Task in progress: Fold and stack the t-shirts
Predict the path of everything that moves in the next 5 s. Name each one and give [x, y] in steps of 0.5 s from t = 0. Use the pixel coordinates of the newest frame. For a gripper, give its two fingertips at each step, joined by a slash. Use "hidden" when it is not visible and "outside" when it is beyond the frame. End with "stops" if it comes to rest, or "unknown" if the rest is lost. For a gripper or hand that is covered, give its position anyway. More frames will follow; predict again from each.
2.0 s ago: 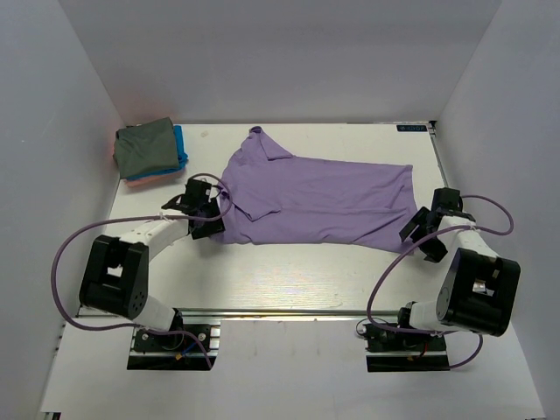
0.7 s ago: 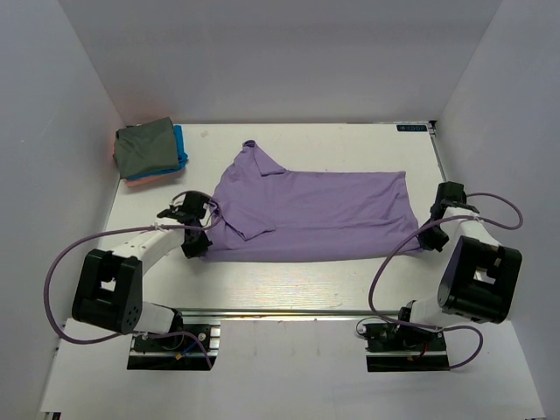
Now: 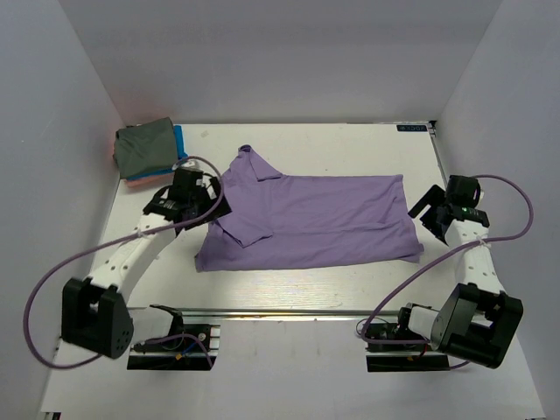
robot's left gripper: [204, 220]/[230, 210] [233, 236]/[257, 232] [241, 237]/[252, 235] [249, 228]/[249, 228] [266, 212]/[266, 212] [265, 193]/[275, 196] [234, 210]/[259, 214] [235, 206]/[259, 211] [242, 182]/[266, 187] [229, 139]/[254, 140] [235, 151]/[252, 151]
robot's right gripper: [414, 216]/[437, 235] [410, 216]/[433, 233] [410, 215]/[433, 233] [409, 215]/[432, 233] [408, 216]/[431, 233] [405, 216]/[428, 232] [400, 216]/[423, 231] [400, 216]/[423, 231] [399, 216]/[423, 231] [395, 188]/[418, 201] [396, 177]/[420, 188]

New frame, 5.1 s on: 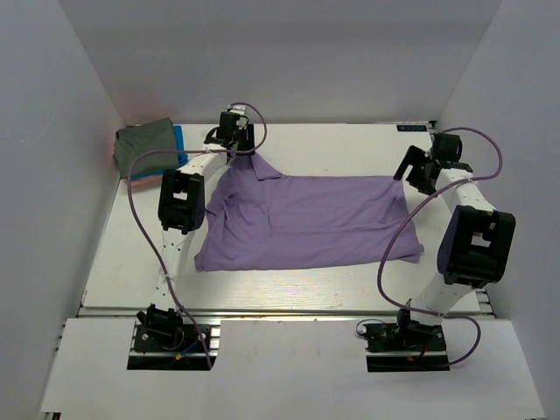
purple t-shirt: [305, 219] [305, 219] [305, 219] [305, 219] [307, 221] [312, 230] [312, 234] [309, 236] [307, 237] [307, 237] [311, 230]
robot's left gripper: [235, 149]/[252, 149] [246, 148]/[246, 148] [247, 148]/[247, 148] [245, 153]/[245, 153] [233, 163]/[233, 163] [221, 212]/[221, 212] [222, 247]/[222, 247] [216, 257]/[226, 254] [196, 236]/[220, 226] [220, 233]/[243, 226] [227, 220]/[249, 213]
robot's right gripper: [396, 178]/[419, 189] [394, 174]/[417, 186] [386, 173]/[408, 182] [397, 175]/[397, 175] [399, 173]/[399, 173] [401, 179]/[401, 179] [405, 186]/[405, 186] [401, 206]/[419, 214] [401, 196]/[425, 209] [363, 202]/[385, 211] [377, 208]/[399, 220]

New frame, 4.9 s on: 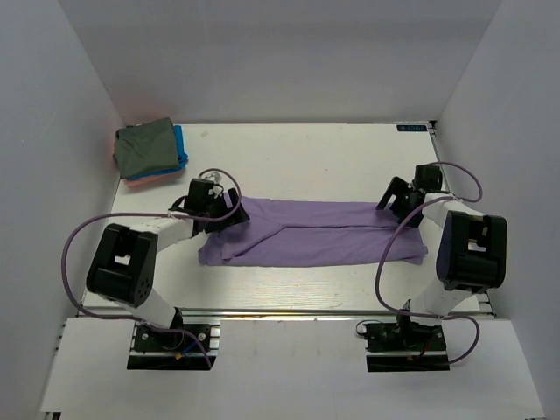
purple t-shirt: [312, 233] [306, 214] [276, 219] [270, 222] [267, 224] [267, 224] [267, 224] [273, 210] stops
robot's left gripper: [226, 226]/[247, 218] [241, 168]/[261, 161] [256, 144]/[274, 137] [267, 141]/[283, 132] [260, 119]/[281, 115] [184, 177]/[211, 165] [191, 233]/[217, 221] [207, 248]/[231, 240] [224, 271]/[246, 268] [233, 285]/[250, 285] [243, 289]/[252, 289]
robot's right gripper: [378, 208]/[399, 221] [359, 224]/[380, 234] [290, 272]/[311, 271] [263, 312]/[280, 297] [260, 276]/[282, 263] [251, 211]/[276, 204] [258, 186]/[281, 181] [268, 173]/[290, 171] [278, 191]/[302, 184] [304, 268]/[328, 265] [293, 287]/[312, 285]

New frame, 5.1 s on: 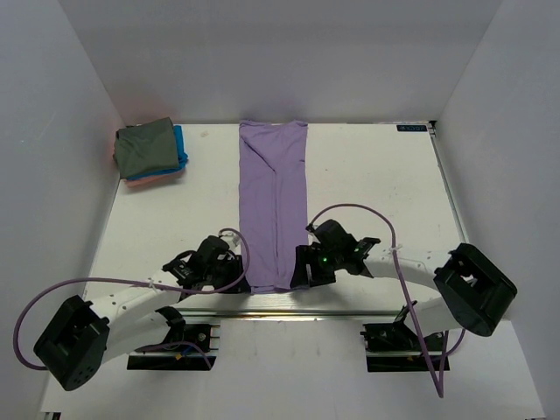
purple t-shirt: [274, 208] [274, 207] [274, 190] [274, 180] stops
robot's left gripper: [245, 289]/[250, 290] [248, 289]/[248, 289] [253, 246]/[253, 246] [248, 201]/[248, 201] [247, 183]/[247, 183] [248, 177]/[248, 177] [229, 155]/[247, 148] [224, 193]/[247, 187] [230, 216]/[251, 214] [239, 219]/[248, 218] [245, 223]/[245, 223]
robot's right gripper: [291, 285]/[308, 284] [298, 283]/[298, 283] [295, 244]/[295, 244] [298, 200]/[298, 200] [297, 181]/[297, 181] [297, 178]/[297, 179] [294, 147]/[306, 150] [303, 178]/[323, 181] [300, 219]/[319, 220] [296, 218]/[309, 219] [306, 222]/[306, 222]

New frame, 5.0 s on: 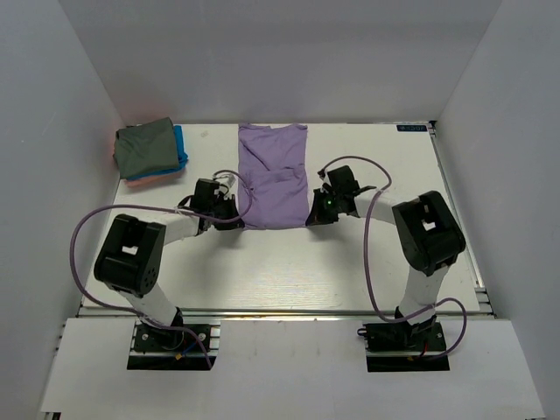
purple t-shirt: [273, 178] [277, 194] [277, 187] [277, 185] [277, 179] [277, 176] stops
robot's left gripper: [244, 225]/[244, 225] [245, 240]/[245, 240] [241, 199]/[241, 199] [242, 166]/[242, 166] [245, 152]/[245, 152] [235, 148]/[256, 143] [240, 155]/[260, 151] [254, 150]/[272, 150] [255, 150]/[272, 148] [232, 131]/[255, 128] [232, 167]/[254, 165]
robot's right gripper: [307, 223]/[307, 223] [316, 240]/[316, 240] [312, 197]/[312, 197] [315, 170]/[315, 170] [316, 156]/[316, 156] [306, 144]/[320, 147] [301, 143]/[320, 144] [287, 154]/[303, 157] [295, 151]/[309, 157] [309, 143]/[328, 144] [324, 172]/[346, 172]

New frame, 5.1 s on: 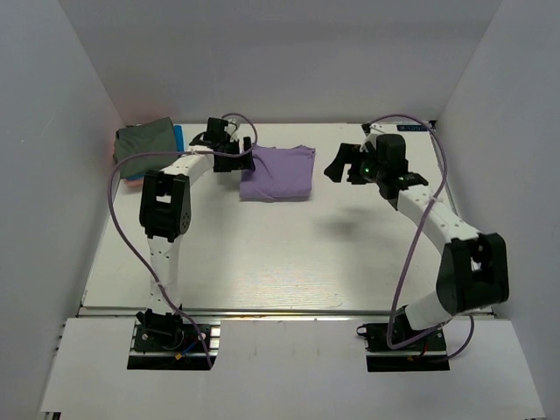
purple t-shirt: [277, 174] [277, 174] [278, 173] [248, 151] [208, 133] [174, 106] [158, 122] [150, 133] [142, 138] stops
robot's left gripper: [233, 170]/[254, 168] [249, 174]/[261, 174] [257, 173]/[257, 173] [232, 136]/[232, 136] [199, 119]/[199, 119] [156, 87]/[156, 87] [130, 110]/[130, 110] [102, 122]/[130, 121] [125, 123]/[153, 120] [227, 187]/[254, 188] [219, 196]/[248, 196]
robot's right gripper: [325, 171]/[347, 171] [334, 176]/[358, 177] [342, 187]/[367, 189] [349, 191]/[375, 195] [351, 191]/[377, 194] [348, 194]/[373, 199] [345, 191]/[369, 196] [341, 188]/[365, 193] [341, 186]/[365, 191] [356, 207]/[382, 213] [360, 218]/[386, 225]

